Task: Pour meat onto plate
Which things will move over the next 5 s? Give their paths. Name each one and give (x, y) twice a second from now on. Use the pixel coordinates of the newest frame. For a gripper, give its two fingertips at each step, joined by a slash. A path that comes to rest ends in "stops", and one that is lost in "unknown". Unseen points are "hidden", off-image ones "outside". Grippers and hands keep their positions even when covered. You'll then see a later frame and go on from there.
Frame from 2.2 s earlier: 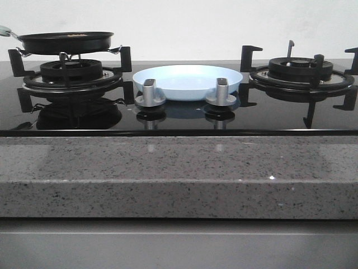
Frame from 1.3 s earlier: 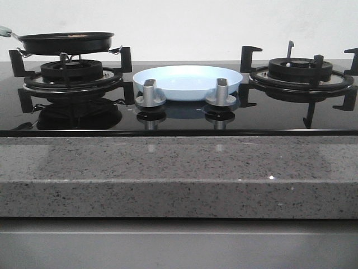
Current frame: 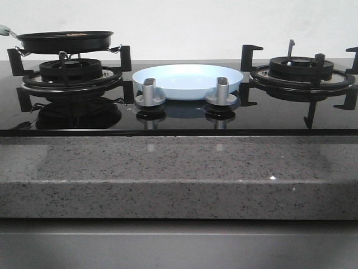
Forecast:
light blue plate: (187, 82) (187, 82) (187, 82) (187, 82) (187, 82) (188, 82) (190, 73) (193, 39) (199, 33) (200, 61) (200, 65)
robot's right gripper: outside outside outside outside (232, 44)/(248, 46) (226, 74)/(241, 75) (227, 70)/(228, 70) (234, 13)/(235, 14) (246, 19)/(248, 19) (251, 46)/(252, 46) (251, 47)/(252, 48)

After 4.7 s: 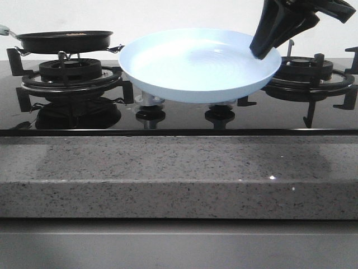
black frying pan: (65, 43) (65, 43) (65, 42) (65, 42) (66, 41) hidden hidden (179, 1) (181, 1) (183, 0) (176, 0)
brown meat slices: (74, 36) (74, 36) (74, 36) (74, 35) hidden hidden hidden (182, 11) (188, 38) (197, 72) (198, 74)

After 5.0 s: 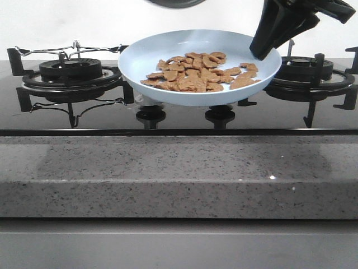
light blue plate: (200, 68) (200, 68) (200, 68) (200, 68) (200, 68) (200, 68) (200, 68) (200, 68) (200, 68) (200, 68) (188, 48)
black frying pan: (176, 0) (115, 1) (55, 2) (63, 36) (65, 42) stops
brown meat slices: (198, 74) (198, 74) (198, 74) (198, 74) (198, 74) (198, 74) (198, 74) (198, 74) (198, 74) (198, 74) (187, 54)
robot's right gripper: (251, 48)/(252, 48) (251, 48)/(252, 48) (251, 48)/(252, 48) (251, 48)/(252, 48) (251, 48)/(252, 48) (251, 48)/(252, 48) (251, 48)/(252, 48) (251, 48)/(252, 48) (251, 48)/(252, 48) (251, 48)/(252, 48) (242, 33)/(243, 34)

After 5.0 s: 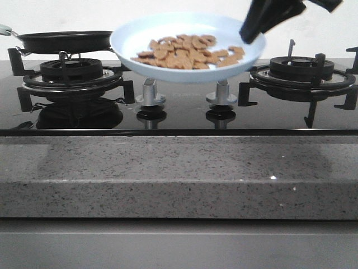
light blue plate: (188, 47) (176, 47) (182, 72) (185, 82) stops
brown meat slices: (186, 53) (175, 51) (182, 73) (185, 82) stops
robot's right gripper: (240, 31)/(242, 32) (212, 41)/(213, 42) (225, 61)/(227, 62) (222, 38)/(235, 42) outside outside outside outside outside stops

